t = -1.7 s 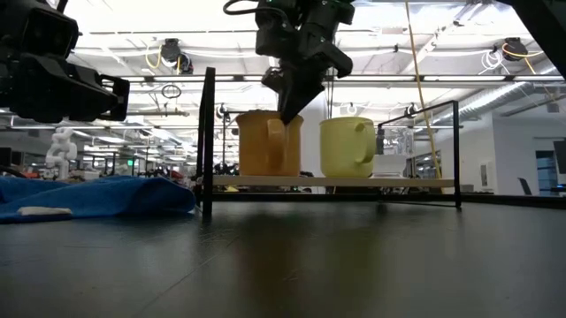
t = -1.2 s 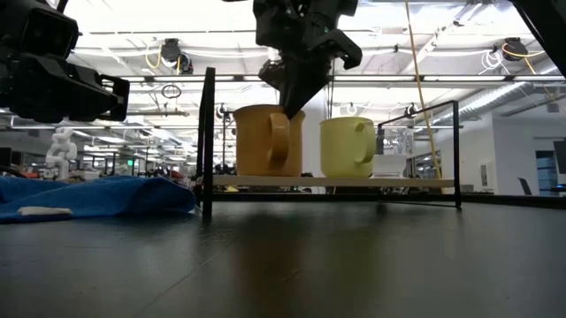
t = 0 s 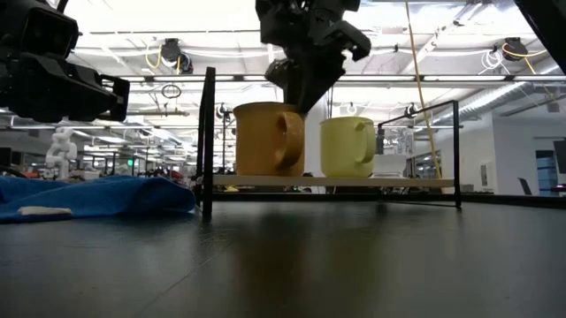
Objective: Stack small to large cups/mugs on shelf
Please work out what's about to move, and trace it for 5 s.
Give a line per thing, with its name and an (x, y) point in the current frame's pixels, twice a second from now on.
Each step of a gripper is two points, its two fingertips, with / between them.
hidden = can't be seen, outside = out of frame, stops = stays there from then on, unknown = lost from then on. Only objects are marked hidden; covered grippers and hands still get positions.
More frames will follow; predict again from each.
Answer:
right gripper: (289, 113)/(303, 114) (322, 102)/(335, 101) (351, 96)/(365, 94) (371, 115)/(384, 114) (379, 120)/(389, 117) (386, 130)/(398, 129) (386, 138)/(397, 137) (384, 138)/(394, 138) (388, 139)/(396, 139) (387, 137)/(395, 137) (385, 135)/(394, 135)

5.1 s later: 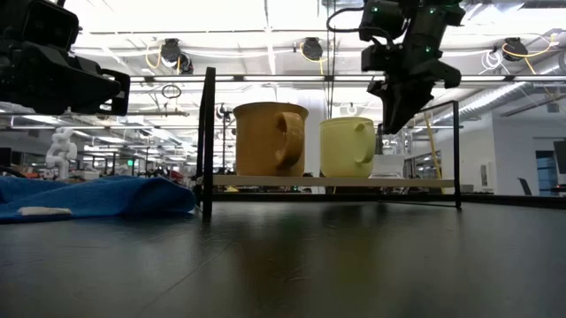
left gripper: (129, 81)/(126, 77) (129, 78)/(126, 73) (133, 46)/(131, 43) (125, 29)/(123, 25) (135, 34)/(134, 30) (148, 45)/(147, 41) (135, 49)/(133, 45) (116, 60)/(114, 56) (124, 83)/(122, 79) (135, 104)/(134, 101) (135, 104)/(133, 101)
right gripper: (385, 134)/(394, 134) (373, 72)/(378, 73) (397, 30)/(400, 32) (429, 21)/(431, 24) (433, 41)/(435, 44) (431, 58)/(433, 62) (443, 58)/(444, 63) (440, 73)/(441, 77) (438, 76)/(439, 80) (437, 77)/(438, 82) (435, 87)/(437, 91)

